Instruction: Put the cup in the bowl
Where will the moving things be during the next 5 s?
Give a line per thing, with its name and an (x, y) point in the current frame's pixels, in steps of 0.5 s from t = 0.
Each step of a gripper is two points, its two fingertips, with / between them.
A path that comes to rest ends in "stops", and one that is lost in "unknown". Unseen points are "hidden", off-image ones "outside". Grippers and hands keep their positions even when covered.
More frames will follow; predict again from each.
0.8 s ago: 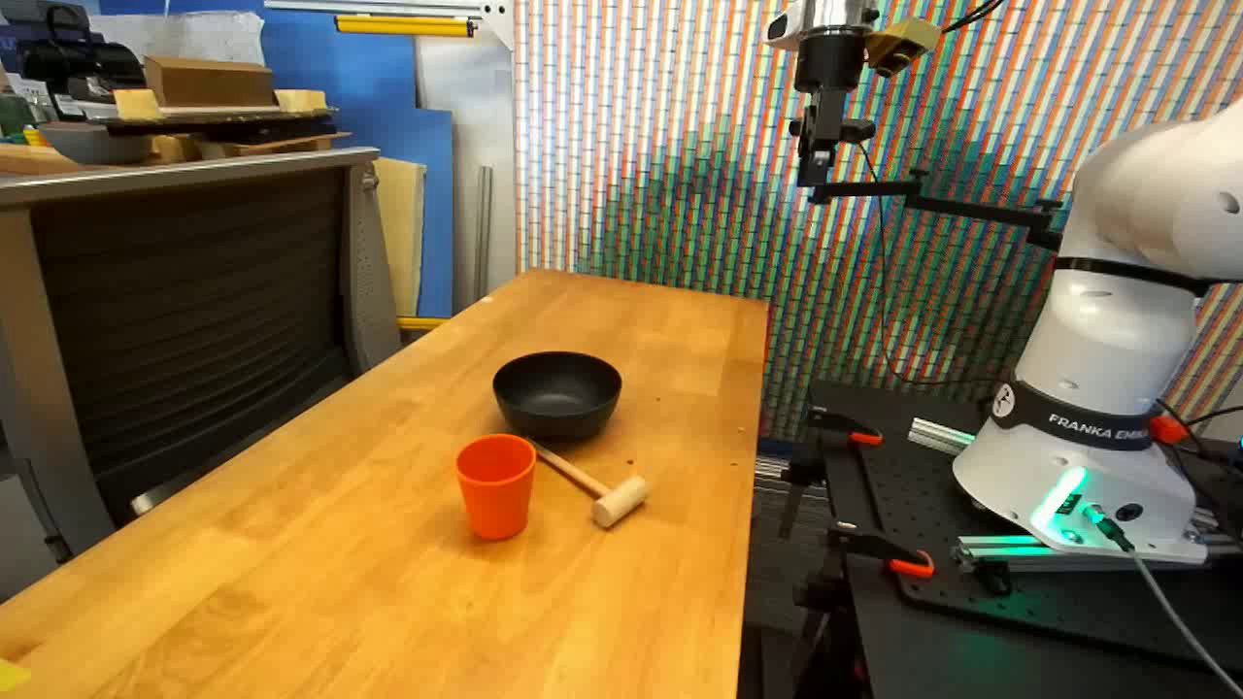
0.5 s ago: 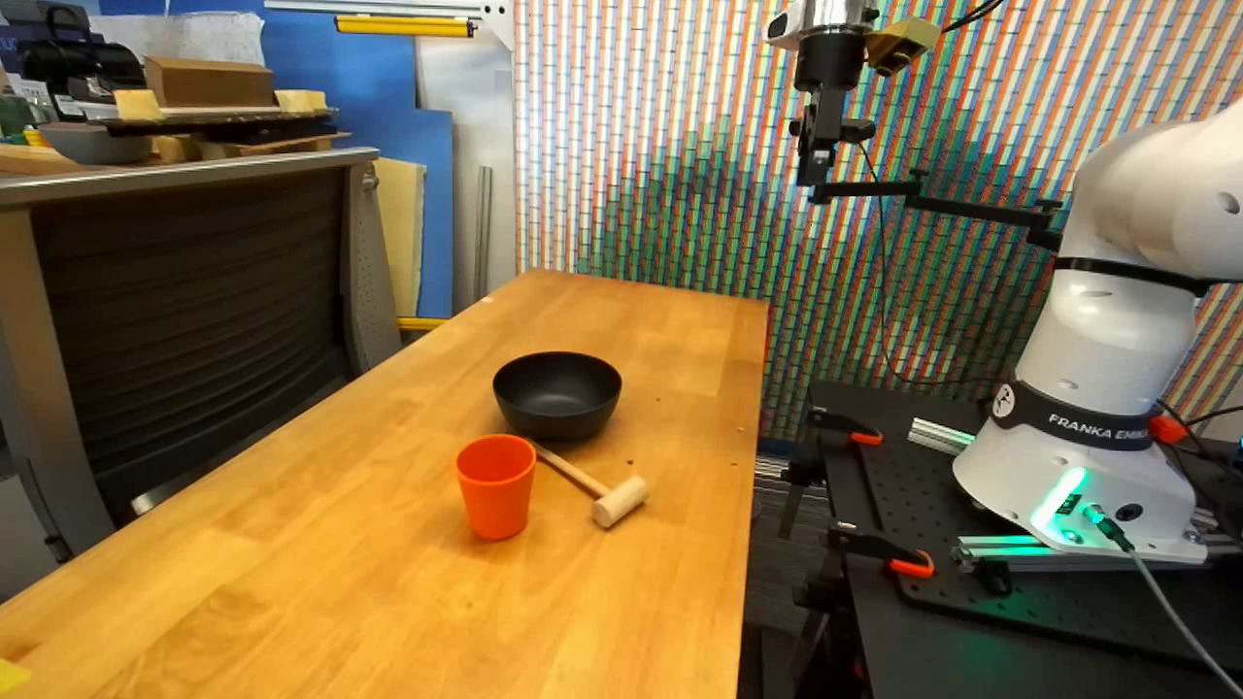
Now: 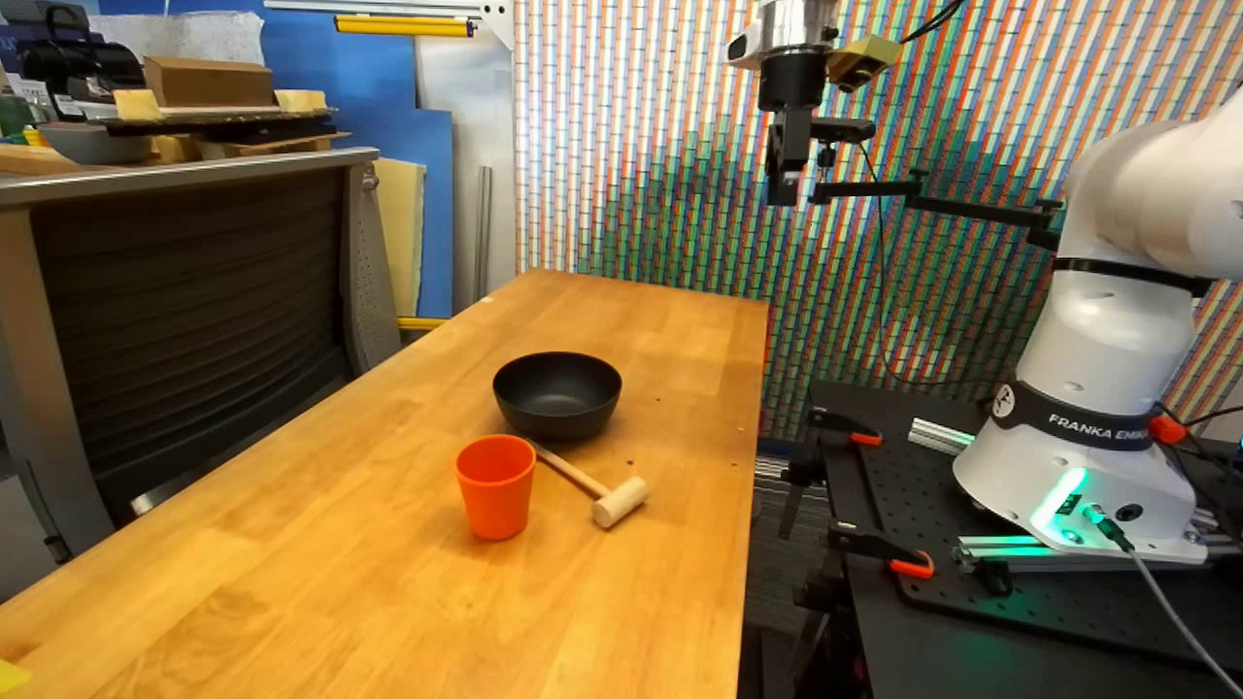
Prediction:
orange plastic cup: (497, 485) (497, 485) (497, 485) (497, 485) (497, 485) (497, 485) (500, 483) (504, 461) (499, 384) (532, 323) (557, 369)
gripper: (774, 206)/(786, 207) (677, 262)/(696, 275) (565, 314)/(584, 334) (489, 359)/(505, 379) (472, 390)/(487, 408) (491, 435)/(507, 455) (505, 461)/(515, 473) (505, 463)/(506, 464) (492, 359)/(492, 360) (541, 314)/(541, 315) (565, 367)/(565, 368)

